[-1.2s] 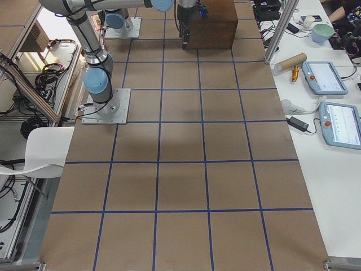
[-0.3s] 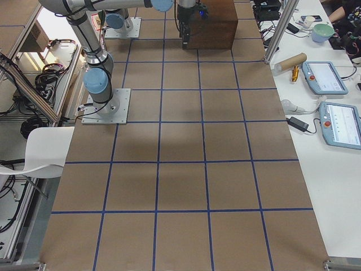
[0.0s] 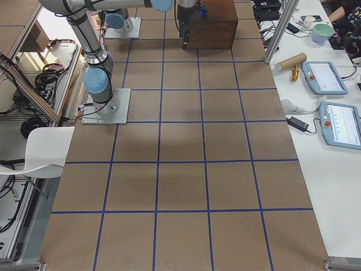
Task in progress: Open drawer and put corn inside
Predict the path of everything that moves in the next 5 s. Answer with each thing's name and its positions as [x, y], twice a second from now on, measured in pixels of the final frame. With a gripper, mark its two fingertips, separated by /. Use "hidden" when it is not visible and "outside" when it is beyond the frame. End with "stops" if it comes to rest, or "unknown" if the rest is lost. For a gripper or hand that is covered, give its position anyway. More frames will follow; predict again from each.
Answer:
robot's left gripper: outside outside outside outside outside outside outside/[201, 2] [203, 2]/[203, 4] [204, 4]/[204, 6] [203, 7]/[204, 8] [203, 7]/[204, 9]

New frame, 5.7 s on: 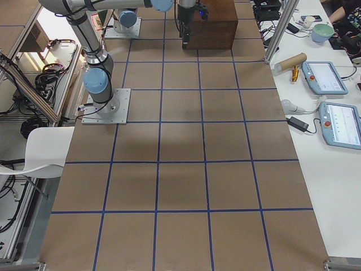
robot's left gripper: [203, 6]/[204, 7] [203, 5]/[204, 6] [201, 3]/[203, 5] [201, 2]/[202, 4] [200, 1]/[202, 3] [200, 1]/[201, 2] [200, 0]/[201, 1] outside/[201, 1] outside/[200, 0] stops

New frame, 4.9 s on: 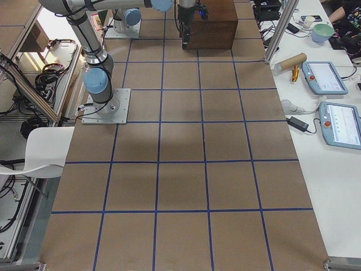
robot's left gripper: outside outside outside outside outside/[193, 2] [191, 1]/[193, 6] [192, 2]/[193, 6] [192, 4]/[193, 6] [192, 4]/[193, 6] [193, 4]/[193, 5] [194, 3]/[194, 3]

